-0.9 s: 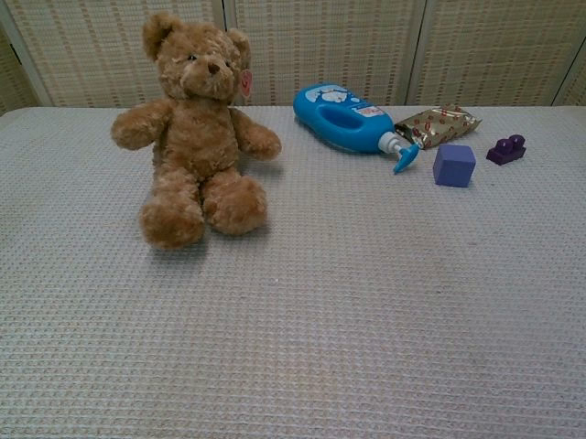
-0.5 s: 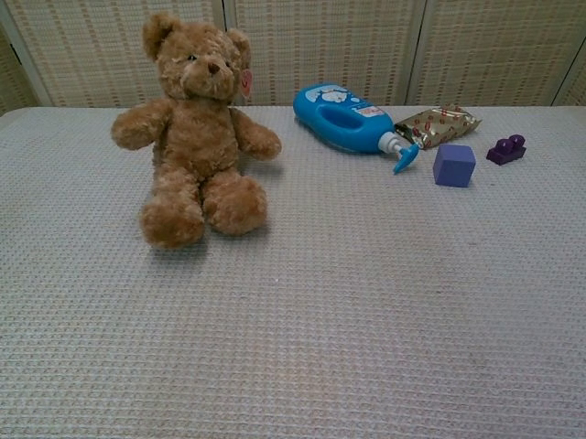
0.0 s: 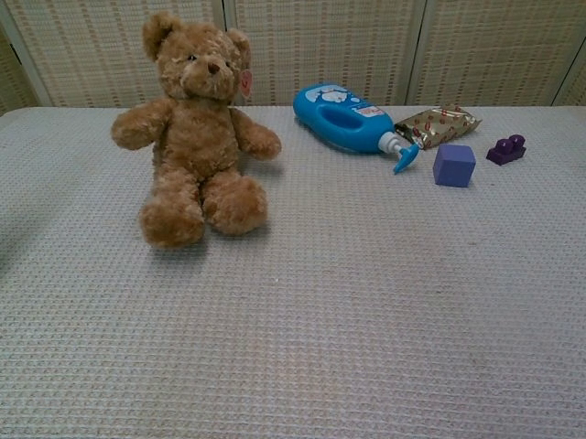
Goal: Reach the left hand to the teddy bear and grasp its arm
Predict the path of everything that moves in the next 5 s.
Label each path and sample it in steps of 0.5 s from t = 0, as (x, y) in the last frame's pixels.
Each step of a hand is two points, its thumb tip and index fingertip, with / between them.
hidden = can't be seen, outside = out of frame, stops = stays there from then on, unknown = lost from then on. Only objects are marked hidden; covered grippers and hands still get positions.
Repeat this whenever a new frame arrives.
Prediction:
left robot hand: outside (51, 158)/(66, 85) (84, 150)/(85, 82) (109, 155)/(102, 92) (135, 166)/(123, 108) (157, 152)/(135, 102) (153, 139)/(136, 102) (142, 135)/(129, 102) (136, 135)/(124, 101) (138, 144)/(127, 111) (137, 146)/(128, 113)

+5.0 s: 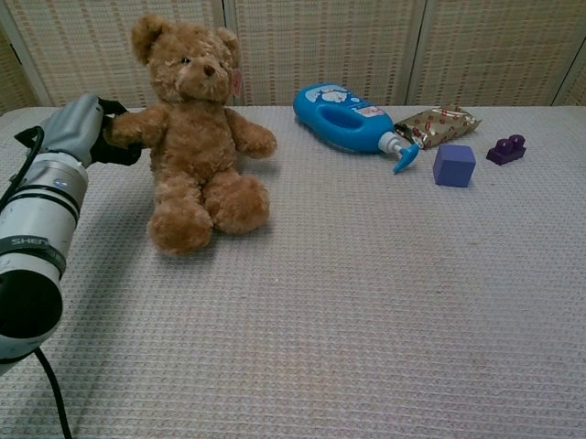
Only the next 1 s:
left robot hand: (137, 146)/(128, 113) (136, 158)/(132, 121) outside

